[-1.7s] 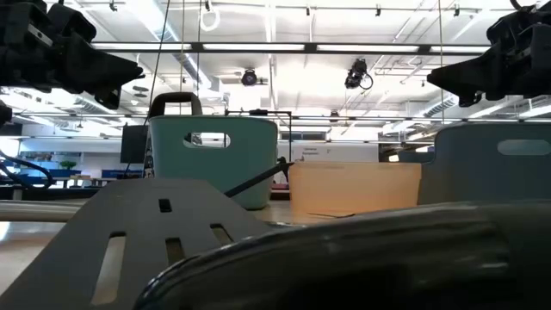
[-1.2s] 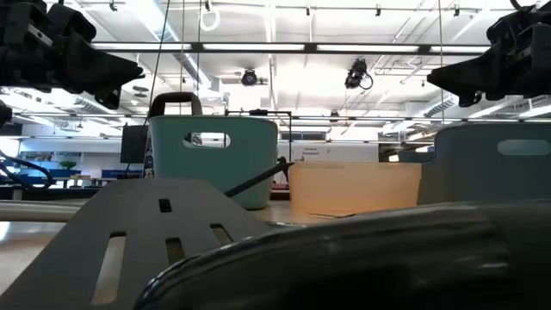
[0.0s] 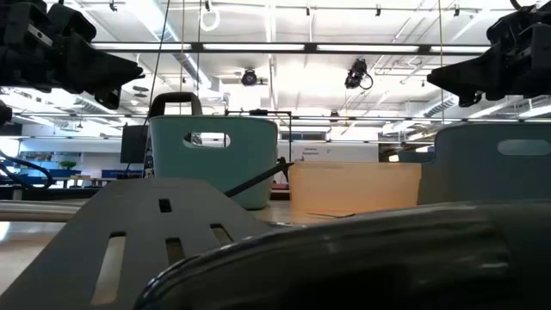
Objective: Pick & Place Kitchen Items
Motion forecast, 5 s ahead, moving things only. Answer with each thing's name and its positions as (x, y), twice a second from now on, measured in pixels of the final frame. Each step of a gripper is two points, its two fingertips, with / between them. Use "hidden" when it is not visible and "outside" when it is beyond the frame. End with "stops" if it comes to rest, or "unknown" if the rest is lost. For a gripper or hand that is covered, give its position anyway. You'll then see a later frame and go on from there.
robot's left gripper: (140, 73)/(136, 69) (140, 73)/(136, 69) (141, 70)/(136, 66) (141, 61)/(136, 56) (140, 60)/(135, 56) (136, 15)/(136, 14) (140, 32)/(140, 32) (115, 47)/(115, 47) (90, 79)/(86, 76) (54, 101)/(5, 77) outside
robot's right gripper: (432, 73)/(427, 78) (432, 73)/(427, 78) (432, 73)/(427, 78) (432, 72)/(427, 77) (433, 53)/(428, 60) (433, 51)/(428, 57) (432, 65)/(428, 69) (430, 68)/(429, 69) (428, 70)/(427, 72) stops

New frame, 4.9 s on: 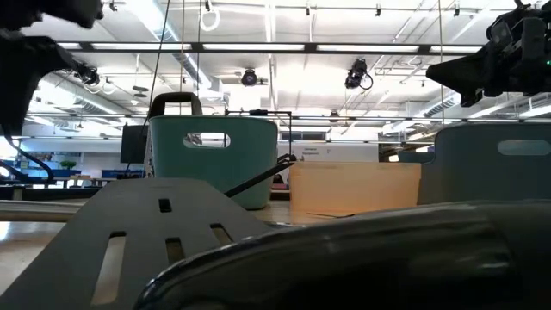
black slotted spatula with steel handle: (112, 203) (112, 203) (112, 203) (112, 202) (94, 198) (64, 182) (48, 168) (44, 163) (58, 154) (49, 148) (30, 151)
wide gray slotted turner: (146, 250) (146, 250) (146, 250) (145, 248) (138, 244) (131, 221) (131, 199) (145, 183) (207, 166) (211, 167) (168, 194)
robot's left gripper: (9, 133)/outside outside outside outside outside outside outside outside outside outside outside

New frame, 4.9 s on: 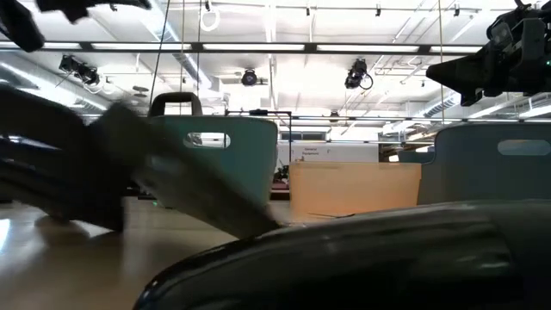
black slotted spatula with steel handle: (30, 151) hidden hidden hidden (222, 9) (221, 29) (221, 49) (216, 73) (208, 99) (200, 125) (204, 150)
wide gray slotted turner: (185, 177) (120, 241) (120, 235) (118, 246) (116, 254) stops
glossy black utensil handle: (362, 265) (363, 270) (367, 273) (384, 280) (396, 284) stops
robot's left gripper: outside outside outside outside (223, 14)/(222, 19) (195, 34)/(192, 39) (189, 50)/(186, 54) (194, 40)/(188, 44) (173, 79)/(166, 82) (176, 96)/(167, 98) (182, 109)/(174, 111)

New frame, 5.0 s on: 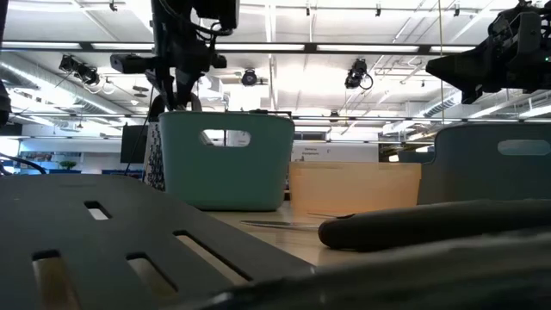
robot's left gripper: (182, 110)/(173, 112) (176, 121)/(167, 121) (181, 120)/(161, 122) (178, 87)/(158, 91) outside outside (153, 36)/(153, 36) (145, 60)/(145, 60) (141, 61)/(140, 61) stops
robot's right gripper: (428, 64)/(426, 68) (428, 63)/(426, 67) (428, 63)/(426, 67) (428, 63)/(426, 67) (429, 61)/(426, 65) (431, 53)/(428, 58) (431, 55)/(428, 59) (431, 57)/(428, 62) (426, 43)/(423, 47) (398, 71)/(398, 71) (344, 95)/(342, 107)

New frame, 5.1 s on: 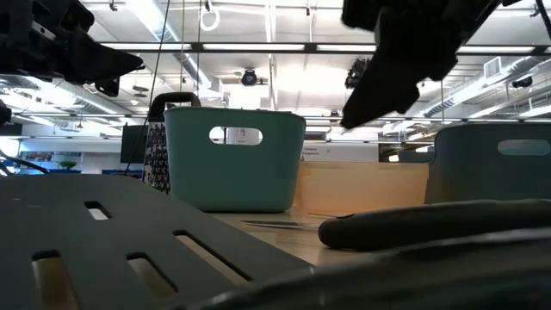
knife with cream handle: (366, 226) (366, 226) (366, 226) (367, 226) (366, 226) (363, 219) (365, 170) (394, 99) (430, 24) (442, 38) (441, 23)
robot's right gripper: (343, 117)/(341, 129) (359, 166)/(360, 172) (384, 223)/(384, 224) (403, 237)/(400, 233) (398, 239)/(397, 237) (385, 225)/(384, 224) (360, 179)/(359, 179) outside outside (439, 35)/(437, 40) (438, 24)/(437, 29)

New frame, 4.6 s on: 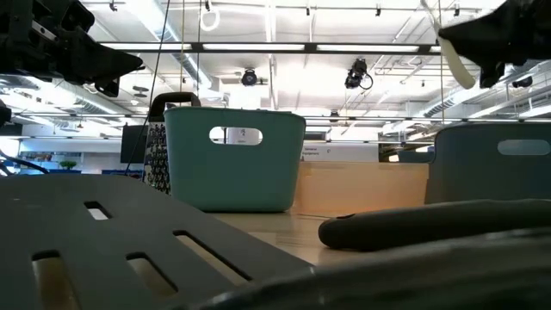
knife with cream handle: (443, 40) (441, 19) (414, 26) (385, 61) (356, 129) (348, 161) hidden hidden hidden hidden hidden
robot's right gripper: (440, 29)/(438, 34) (435, 6)/(434, 11) outside (351, 85)/(353, 86) (344, 130)/(348, 132) (339, 165)/(343, 165) (343, 191)/(347, 191) (343, 198)/(351, 199) (334, 98)/(342, 102) outside outside

